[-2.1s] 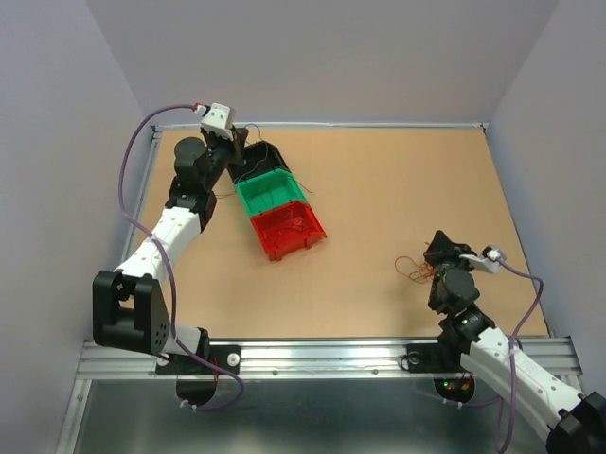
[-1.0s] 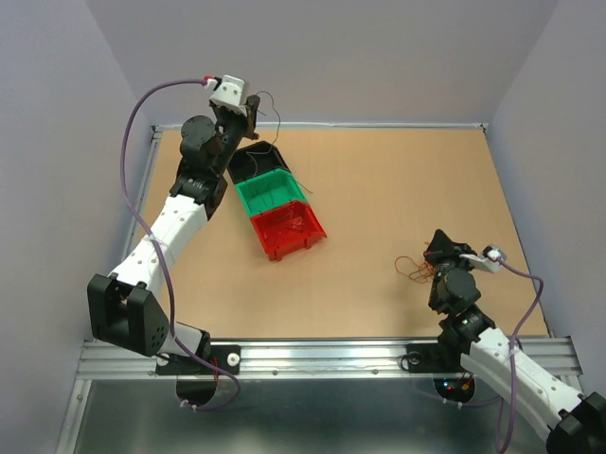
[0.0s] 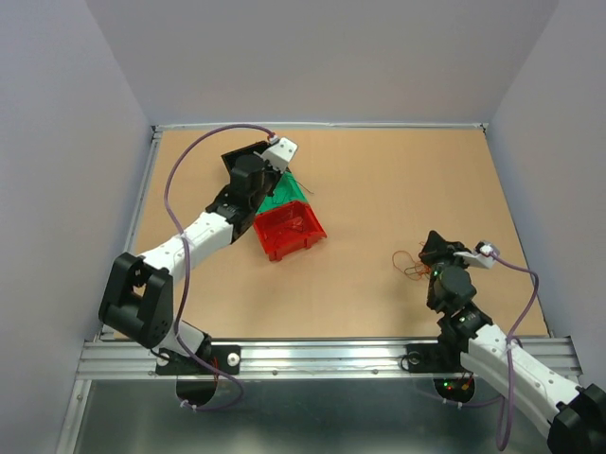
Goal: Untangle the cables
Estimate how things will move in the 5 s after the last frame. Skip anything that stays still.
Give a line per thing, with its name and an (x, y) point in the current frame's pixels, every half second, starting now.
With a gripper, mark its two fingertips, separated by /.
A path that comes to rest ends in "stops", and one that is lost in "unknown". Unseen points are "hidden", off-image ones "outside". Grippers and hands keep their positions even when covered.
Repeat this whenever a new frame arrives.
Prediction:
tangled cable bundle: (417, 266) (416, 266) (414, 266) (411, 265) (408, 263) (375, 261) (351, 273) (344, 284) (344, 288) (343, 290) (339, 299)
thin orange cable: (419, 269) (418, 269) (415, 268) (412, 266) hidden (367, 263) (355, 272) (348, 282) (347, 285) stops
long dark brown cable: (419, 270) (418, 270) (415, 268) (411, 266) hidden (367, 264) (355, 273) (347, 285) (347, 288) (346, 289) (342, 294)
robot's left gripper: (268, 166)/(268, 166) (254, 180)/(254, 180) (267, 188)/(267, 188) (264, 190)/(267, 193) (264, 189)/(271, 195) (254, 165)/(272, 181) (317, 218)/(323, 245) (339, 236)/(340, 261) (350, 256)/(348, 276) (348, 272)/(348, 272) (344, 259)/(344, 259)
robot's right gripper: (433, 231)/(433, 231) (429, 231)/(429, 231) (414, 235)/(414, 235) (399, 236)/(399, 236) (395, 237)/(395, 237) (365, 243)/(365, 243) (355, 255)/(355, 255) (346, 268)/(346, 268) (344, 268)/(344, 268) (344, 269)/(345, 263) (337, 277)/(341, 260)

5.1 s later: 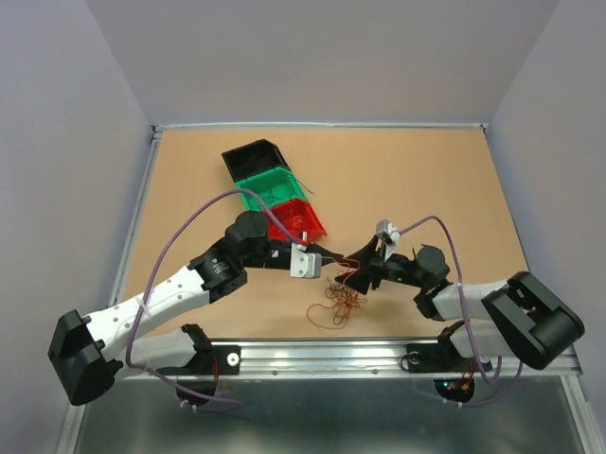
tangled cable bundle: (339, 301) (323, 282) (268, 286) (333, 253) (324, 253) (343, 245) (363, 237) (383, 234) stops
thin orange cable: (344, 287) (314, 241) (305, 200) (326, 184) (327, 189) (304, 166) (266, 138) (193, 98) (226, 123) (224, 126) (243, 138)
long dark brown cable: (342, 295) (319, 273) (268, 288) (332, 252) (327, 250) (345, 236) (365, 226) (386, 230) stops
robot's left gripper: (343, 258)/(343, 258) (298, 205)/(298, 205) (318, 143)/(318, 143) (327, 129)/(327, 129) (332, 144)/(332, 144) (252, 105)/(252, 105) (197, 81)/(197, 81) (178, 79)/(178, 79) (209, 85)/(209, 85) (220, 94)/(220, 94) (222, 86)/(222, 86)
robot's right gripper: (334, 275)/(337, 261) (329, 266)/(330, 263) (328, 280)/(330, 257) (326, 278)/(329, 256) (320, 253)/(329, 244) (351, 218)/(351, 218) (383, 215)/(383, 215) (398, 221)/(398, 221) (393, 224)/(393, 224) stops

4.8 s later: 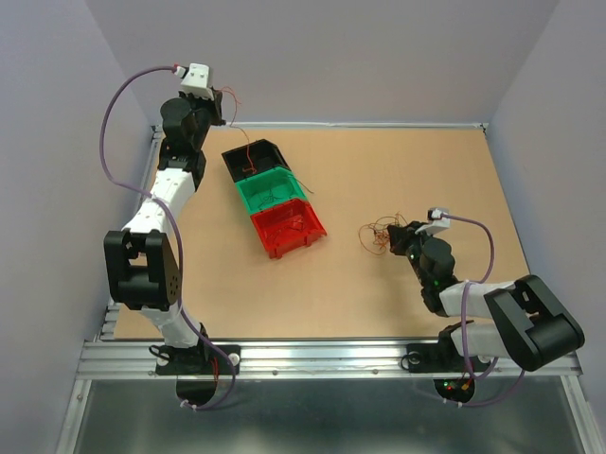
tangled cable bundle: (383, 234) (383, 234) (382, 234) (381, 234) (380, 234) (378, 235) (370, 238) (356, 240) (356, 240) (352, 239) (347, 242)
thin orange cable: (241, 131) (244, 145) (252, 155) (262, 161) (263, 163) (269, 161) (274, 161) stops
long dark brown cable: (386, 230) (386, 230) (384, 230) (382, 231) (381, 232) (379, 234) (371, 236) (357, 239) (356, 238) (354, 235) (351, 235)
robot's left gripper: (220, 92)/(220, 92) (227, 91)/(227, 91) (232, 147)/(232, 147) (251, 162)/(251, 162) (246, 164)/(248, 165) (239, 146)/(248, 151) (272, 163)/(288, 177) (340, 201)/(348, 229) (351, 233)/(351, 237) (352, 229)/(352, 229) (350, 232)/(350, 232)
robot's right gripper: (390, 224)/(390, 224) (389, 224)/(389, 224) (389, 223)/(389, 223) (385, 224)/(385, 224) (382, 227)/(382, 227) (377, 231)/(377, 231) (367, 234)/(367, 234) (352, 240)/(352, 240) (351, 238)/(351, 238) (346, 239)/(360, 231) (353, 233)/(372, 227)

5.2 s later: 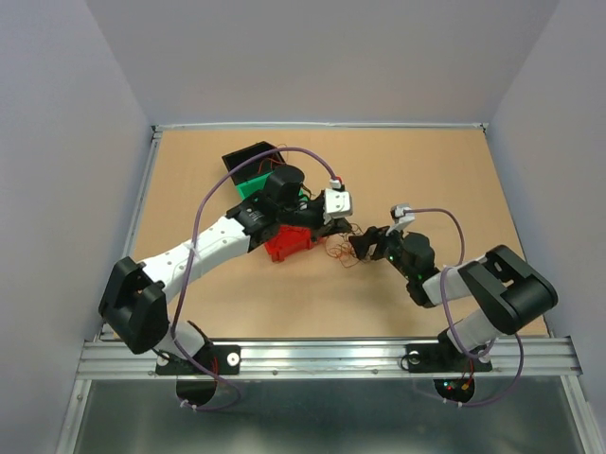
tangled cable bundle: (344, 246) (350, 238) (373, 242) (403, 242) (427, 242) (414, 242) (324, 261) (301, 270) (296, 275) (306, 281) (316, 287)
long dark brown cable: (349, 237) (348, 220) (314, 190) (312, 185) (309, 184) (274, 196) (197, 236) (209, 230) (213, 218) (210, 199) (208, 180)
robot's left gripper: (352, 230)/(352, 230) (318, 207)/(318, 207) (212, 150)/(212, 150) (182, 144)/(182, 144) (144, 149)/(144, 149) (74, 164)/(74, 164) (45, 162)/(45, 162) (92, 154)/(92, 154) (113, 107)/(113, 107) (181, 120)/(181, 120) (177, 94)/(177, 94)
robot's right gripper: (349, 235)/(369, 229) (358, 221)/(369, 221) (392, 217)/(396, 218) (432, 215)/(435, 218) (465, 210)/(466, 215) (463, 215)/(465, 220) (467, 220)/(467, 220) (356, 249)/(375, 235) (291, 293)/(301, 265) (263, 283)/(267, 249) (258, 296)/(259, 288)

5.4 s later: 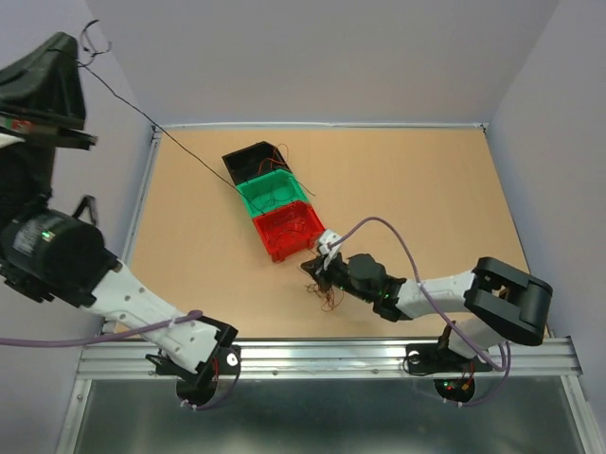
tangled cable bundle: (324, 292) (356, 252) (367, 242) (365, 247) (365, 247) (363, 249) (363, 250) (363, 250) (357, 250) (352, 251) (347, 252)
long dark brown cable: (205, 166) (268, 174) (311, 196) (327, 210) (326, 206) (327, 216) (328, 222) (324, 219) (315, 219) (308, 221) (305, 221)
robot's left gripper: (52, 26)/(52, 26) (150, 59)/(150, 59) (277, 172)/(277, 172) (296, 190)/(296, 190) (281, 182)/(281, 182) (300, 207)/(300, 207) (289, 229)/(290, 231) (279, 206)/(287, 216) (281, 196)/(294, 224) (302, 208)/(310, 231) (292, 208)/(292, 208)
robot's right gripper: (301, 263)/(301, 263) (369, 207)/(369, 207) (351, 182)/(351, 182) (361, 205)/(361, 205) (366, 209)/(366, 209) (362, 217)/(362, 217) (364, 218)/(364, 218) (365, 217)/(365, 217) (354, 214)/(354, 214) (340, 220)/(340, 220) (339, 221)/(339, 221)

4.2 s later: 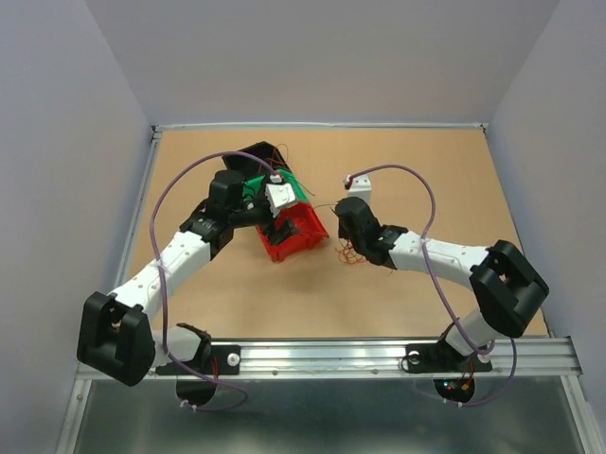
tangled cable bundle: (354, 251) (350, 251) (351, 250) (358, 247) (366, 244) (370, 242) (370, 242) (368, 242) (375, 241) (389, 243) (380, 242)
long dark brown cable: (311, 220) (307, 221) (304, 222) (302, 224) (300, 227) stops
robot's left gripper: (290, 200)/(300, 230) (304, 217)/(304, 218) (280, 201)/(280, 201) (277, 200)/(277, 200) (288, 214)/(288, 214) (287, 215)/(287, 215) (289, 219)/(289, 219) (277, 209)/(277, 209) stops
robot's right gripper: (347, 217)/(347, 217) (339, 221)/(339, 221) (346, 215)/(347, 215) (395, 218)/(397, 219) (368, 206)/(393, 216) (311, 239)/(329, 228) (306, 241)/(319, 232) (318, 231)/(331, 226) (347, 221)/(364, 224) (383, 193)/(408, 206) (319, 232)/(341, 220)

